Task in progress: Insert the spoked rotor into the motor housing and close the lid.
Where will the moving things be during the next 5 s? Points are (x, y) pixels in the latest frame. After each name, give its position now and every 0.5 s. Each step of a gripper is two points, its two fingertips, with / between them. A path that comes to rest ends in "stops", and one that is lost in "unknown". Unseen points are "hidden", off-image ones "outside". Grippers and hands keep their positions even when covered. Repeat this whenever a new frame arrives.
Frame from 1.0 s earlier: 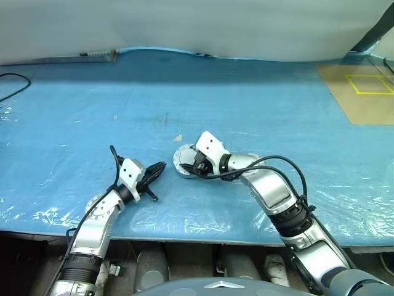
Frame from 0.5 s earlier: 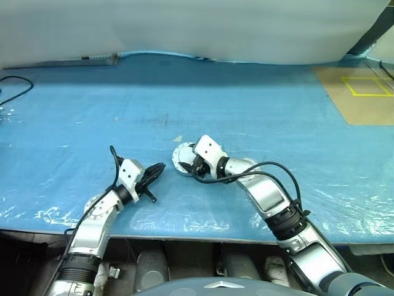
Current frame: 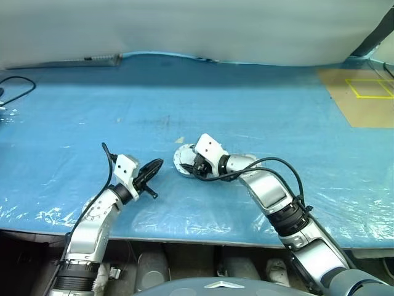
round silver motor housing: (189, 160) (190, 161) (190, 160) (191, 160) (192, 161) (193, 161) (195, 161) (196, 162) (196, 162) (196, 163) (186, 151)
left gripper: (161, 158)/(163, 161) (164, 154)/(165, 157) (170, 149)/(169, 153) (182, 149)/(180, 154) (183, 151)/(180, 156) (184, 152)/(181, 157) (186, 152)/(183, 157) (188, 152)/(184, 157) (187, 153)/(184, 158) (187, 154)/(183, 158) (171, 137)/(169, 146)
right gripper: (180, 164)/(191, 147) (181, 164)/(192, 147) (181, 162)/(193, 146) (181, 162)/(193, 146) (182, 162)/(194, 147) (182, 162)/(195, 147) (185, 161)/(202, 146) (199, 152)/(215, 150) (203, 155)/(212, 157) (208, 158)/(209, 165) (199, 147)/(199, 154)

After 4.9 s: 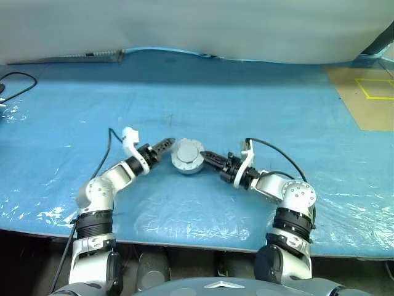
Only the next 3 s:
round silver motor housing: (188, 156) (181, 130) (175, 134) (172, 136) (157, 123) (158, 115) (156, 120)
left gripper: (174, 139)/(171, 147) (159, 128)/(161, 143) (171, 125)/(171, 144) (172, 126)/(171, 142) (157, 113)/(156, 126) (159, 103)/(157, 116) (158, 107)/(156, 120)
right gripper: (200, 152)/(201, 158) (193, 127)/(194, 134) (186, 132)/(187, 139) (184, 134)/(186, 141) (191, 147)/(201, 145) (193, 158)/(212, 144) (192, 161)/(211, 146)

